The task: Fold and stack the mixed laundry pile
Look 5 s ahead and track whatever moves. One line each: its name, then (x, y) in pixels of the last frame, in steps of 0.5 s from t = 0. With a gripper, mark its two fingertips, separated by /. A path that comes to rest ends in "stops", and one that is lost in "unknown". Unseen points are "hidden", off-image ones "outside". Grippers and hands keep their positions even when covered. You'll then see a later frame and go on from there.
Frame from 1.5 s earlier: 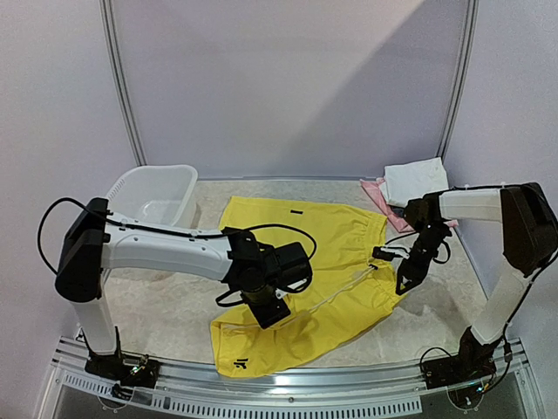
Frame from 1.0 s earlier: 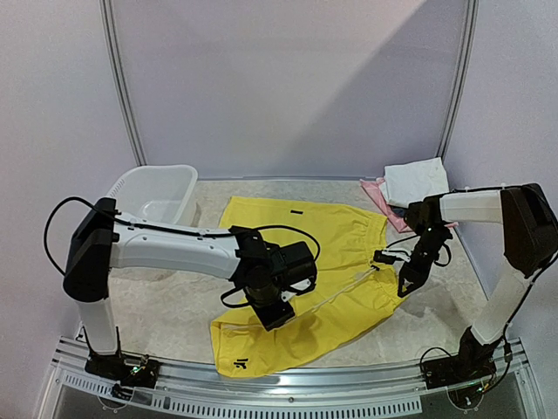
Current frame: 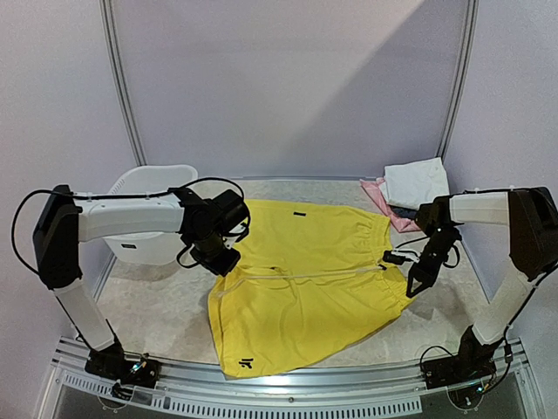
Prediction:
yellow shorts: (304, 282) (305, 283) (306, 285) (306, 282) (303, 275) (301, 270) (301, 270) (301, 270) (300, 271) (304, 276) (307, 280)
robot's left gripper: (224, 272)/(224, 272) (206, 273)/(214, 278) (236, 308)/(251, 326) (234, 358)/(246, 377) (230, 358)/(242, 375) (211, 323)/(224, 344) (226, 269)/(251, 299) (284, 201)/(309, 210) (307, 230)/(326, 230) (296, 228)/(313, 224) (296, 227)/(313, 223)
robot's right gripper: (410, 295)/(410, 295) (415, 303)/(417, 301) (411, 231)/(419, 219) (353, 216)/(360, 206) (339, 229)/(343, 221) (337, 214)/(343, 205) (357, 199)/(367, 184) (393, 272)/(401, 264) (395, 291)/(398, 288) (411, 304)/(411, 304) (415, 306)/(419, 305)

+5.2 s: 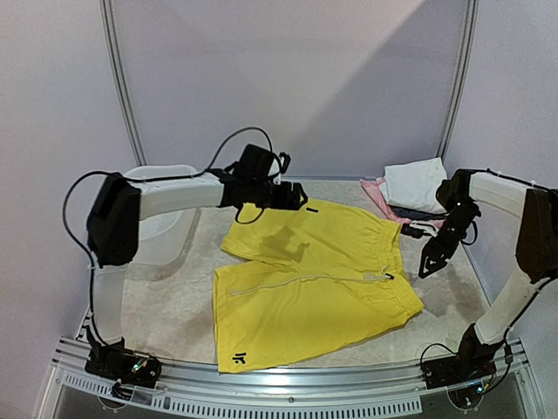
yellow shorts: (308, 281) (308, 281) (308, 281) (308, 281) (306, 280) (307, 281) (306, 281) (306, 278) (310, 267) (314, 257) (315, 245)
robot's left gripper: (284, 199)/(307, 200) (245, 213)/(273, 236) (241, 302)/(245, 333) (242, 328)/(242, 359) (238, 342)/(240, 371) (230, 357)/(231, 381) (220, 360)/(220, 366) (222, 325)/(222, 325) (213, 261)/(213, 261) (241, 205)/(241, 205) (262, 170)/(262, 170)
robot's right gripper: (422, 277)/(428, 269) (427, 283)/(426, 267) (425, 316)/(417, 302) (419, 316)/(413, 304) (410, 302)/(410, 301) (411, 306)/(411, 305) (411, 306)/(411, 305) (411, 293)/(410, 292) (425, 299)/(424, 297) (418, 285)/(418, 284) (412, 253)/(412, 252)

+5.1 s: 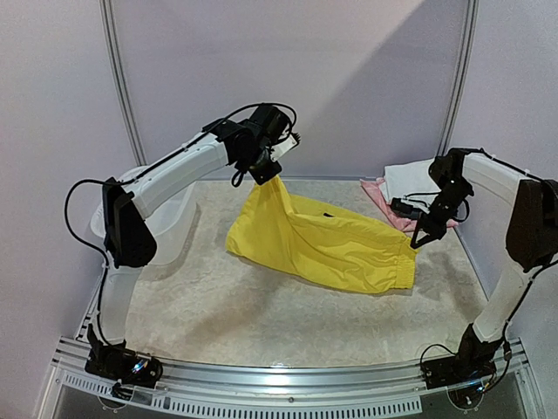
yellow shorts: (316, 242) (316, 237) (317, 241) (317, 246) (316, 247) (319, 241) (322, 235) (324, 232) (327, 230) (326, 222) (328, 222)
robot's left gripper: (263, 166)/(263, 166) (274, 165)/(274, 165) (264, 176)/(264, 176) (232, 211)/(232, 211) (242, 195)/(242, 195) (267, 151)/(267, 151) (279, 164)/(279, 164) (291, 165)/(291, 165) (293, 167)/(293, 167) (285, 163)/(285, 163) (284, 170)/(284, 170)
robot's right gripper: (413, 246)/(413, 245) (407, 242)/(407, 242) (410, 260)/(410, 260) (410, 287)/(411, 286) (411, 291)/(411, 290) (406, 252)/(406, 251) (408, 250)/(408, 250) (410, 246)/(411, 246) (409, 237)/(409, 237) (409, 233)/(410, 233) (410, 230)/(411, 231)

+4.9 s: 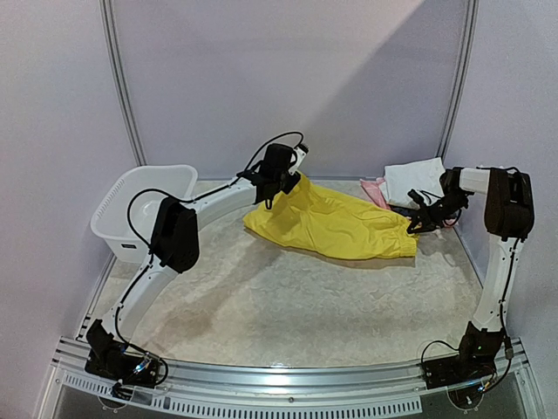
robot's left gripper: (285, 169)/(285, 169) (278, 171)/(278, 171) (271, 171)/(271, 171) (273, 168)/(273, 168) (273, 168)/(273, 168) (273, 168)/(274, 169) (262, 161)/(276, 173) (254, 142)/(275, 155) (250, 197)/(272, 207) (229, 195)/(256, 194) (229, 206)/(255, 204)
robot's right gripper: (410, 231)/(411, 231) (412, 218)/(413, 218) (414, 210)/(415, 210) (412, 219)/(413, 220) (411, 223)/(412, 224) (412, 234)/(413, 235) (413, 229)/(420, 234) (426, 205)/(439, 205) (397, 246)/(405, 237) (401, 256)/(404, 233) (402, 269)/(402, 246)

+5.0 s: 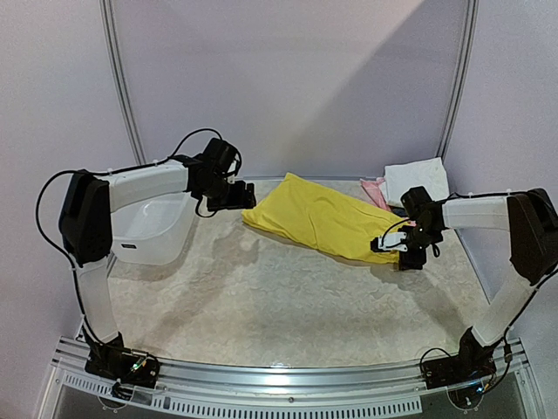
yellow shorts: (329, 222) (329, 222) (332, 225) (334, 226) (329, 232) (319, 257) (318, 266) (319, 270) (322, 268) stops
robot's left gripper: (229, 206)/(255, 204) (234, 220)/(258, 211) (244, 232)/(261, 216) (253, 228)/(261, 213) (245, 232)/(245, 232) (224, 266)/(224, 266) (193, 258)/(207, 244) (274, 216)/(291, 211) (283, 238)/(295, 232) (288, 227)/(301, 222) (390, 231)/(400, 232)
robot's right gripper: (402, 269)/(402, 246) (401, 258)/(401, 252) (405, 262)/(404, 257) (406, 264)/(406, 259) (407, 266)/(406, 261) (406, 292)/(405, 287) (421, 296)/(411, 268) (388, 250)/(389, 240) (386, 266)/(388, 261) (392, 248)/(401, 238) (444, 235)/(459, 239)

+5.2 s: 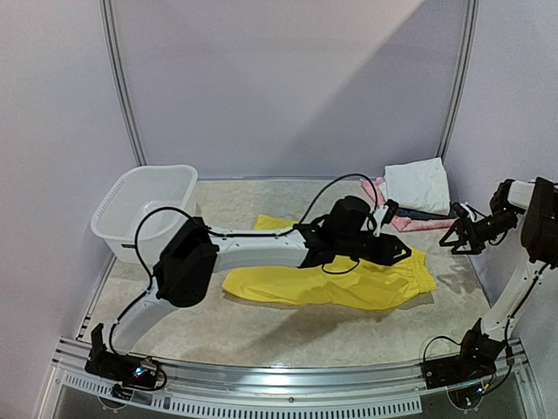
robot's left gripper: (400, 249)/(408, 251) (393, 280)/(401, 279) (392, 279)/(400, 277) (391, 278)/(399, 277) (385, 254)/(401, 270) (398, 268)/(404, 295) (403, 275)/(408, 297) (406, 276)/(406, 277) (403, 257)/(404, 257) (410, 255)/(411, 256) (408, 264)/(408, 265)
robot's right gripper: (441, 244)/(453, 252) (429, 258)/(439, 273) (416, 260)/(426, 279) (410, 253)/(419, 274) (424, 248)/(433, 268) (433, 247)/(442, 266) (433, 253)/(442, 272) (430, 258)/(438, 278) (418, 248)/(424, 271) (411, 238)/(412, 261) (420, 236)/(421, 259)

